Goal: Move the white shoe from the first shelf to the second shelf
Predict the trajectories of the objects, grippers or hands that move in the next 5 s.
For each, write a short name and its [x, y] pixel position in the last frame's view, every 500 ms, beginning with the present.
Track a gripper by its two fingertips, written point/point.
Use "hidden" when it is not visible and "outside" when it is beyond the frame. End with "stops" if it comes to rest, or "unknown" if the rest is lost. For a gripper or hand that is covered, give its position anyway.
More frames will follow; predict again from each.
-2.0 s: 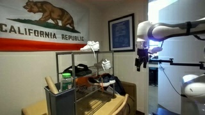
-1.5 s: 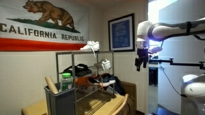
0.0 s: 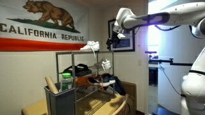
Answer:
white sneaker: [91, 46] [91, 46] [91, 46] [91, 46] [91, 46] [91, 46] [91, 46] [91, 46] [95, 45] [102, 44] [109, 42]
gripper: [114, 48]/[108, 49] [107, 44]/[100, 44] [105, 41]/[97, 40] [103, 41]/[96, 40] [103, 43]/[96, 43] [103, 45]/[96, 44] [101, 45]/[97, 45] [99, 45]/[98, 45] [102, 43]/[102, 43] [109, 37]/[108, 37] [116, 35]/[115, 35]

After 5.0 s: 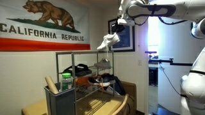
white sneaker: [109, 42] [113, 49] [117, 56] [115, 60] [110, 61] [106, 63] [103, 63] [101, 64] [99, 65] [97, 66] [97, 66]
gripper: [116, 35]/[115, 35] [121, 35]/[120, 35] [123, 46]/[122, 46] [121, 51]/[120, 51] [116, 54]/[115, 54] [113, 57]/[112, 57] [109, 58]/[109, 57] [108, 59]/[108, 59] [104, 59]/[104, 59] [104, 62]/[103, 62] [106, 64]/[101, 62]

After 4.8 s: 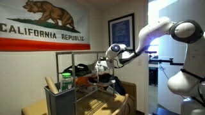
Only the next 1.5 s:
gripper: [105, 63]/[102, 62] [106, 63]/[99, 61] [107, 60]/[99, 59] [111, 57]/[103, 57]

